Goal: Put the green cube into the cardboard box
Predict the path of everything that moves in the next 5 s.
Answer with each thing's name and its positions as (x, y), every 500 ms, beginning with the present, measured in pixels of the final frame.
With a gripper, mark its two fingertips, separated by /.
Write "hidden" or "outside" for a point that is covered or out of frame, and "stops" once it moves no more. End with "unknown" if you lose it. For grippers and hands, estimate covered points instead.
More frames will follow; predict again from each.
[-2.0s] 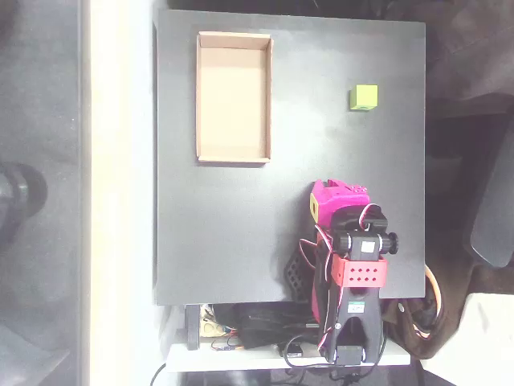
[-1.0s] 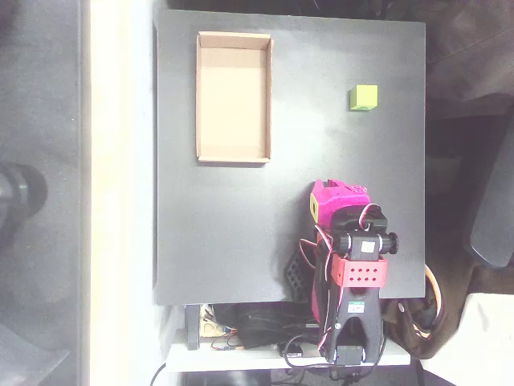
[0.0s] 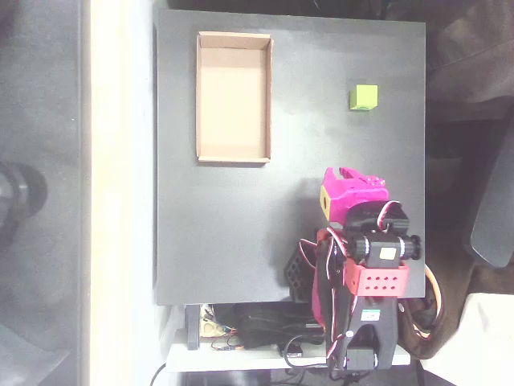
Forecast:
gripper: (332, 169)/(336, 169) (352, 127)/(356, 127) (371, 70)/(376, 71) (411, 57)/(415, 58) (404, 59)/(414, 62) (392, 66)/(430, 75) (377, 59)/(413, 66) (363, 70)/(398, 77) (343, 95)/(376, 99) (344, 100)/(377, 104) (346, 102)/(378, 107)

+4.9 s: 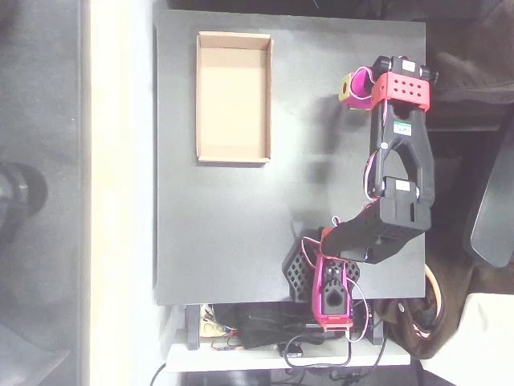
green cube: (364, 97) hidden hidden hidden hidden hidden (413, 39) (356, 42) (286, 54) (255, 66) (239, 83)
gripper: (347, 102)/(379, 107) (345, 103)/(377, 108) (345, 104)/(377, 108) (345, 104)/(361, 106) (346, 102)/(362, 105) (374, 62)/(393, 66) (402, 40)/(427, 43) (346, 41)/(373, 37) (273, 59)/(297, 48) (242, 70)/(261, 59) (231, 95)/(247, 85)

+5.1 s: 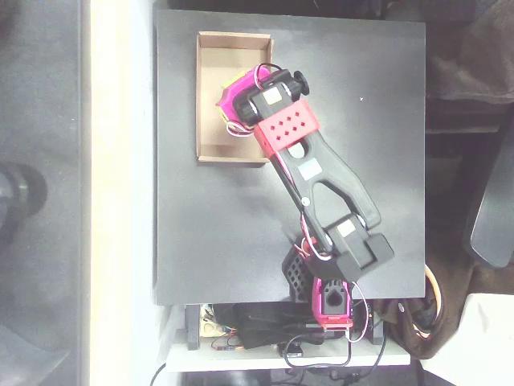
gripper: (232, 100)/(248, 90) (231, 105)/(246, 95) (231, 106)/(246, 97) (231, 106)/(246, 96) (231, 106)/(257, 90) (226, 90)/(254, 72) (225, 58)/(262, 35) (289, 42)/(339, 22) (376, 39)/(426, 34) (369, 68)/(390, 66) (335, 121)/(335, 121)

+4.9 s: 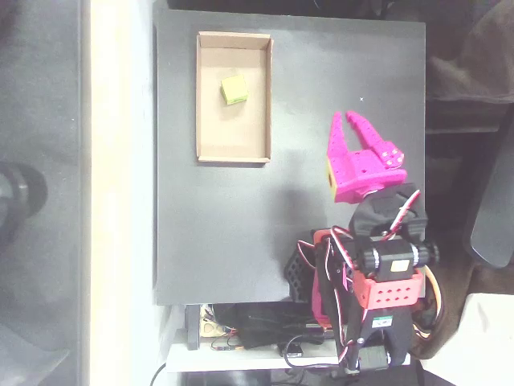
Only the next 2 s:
gripper: (340, 113)/(341, 113) (323, 143)/(323, 143) (316, 157)/(316, 157) (315, 167)/(315, 167) (314, 184)/(314, 184)

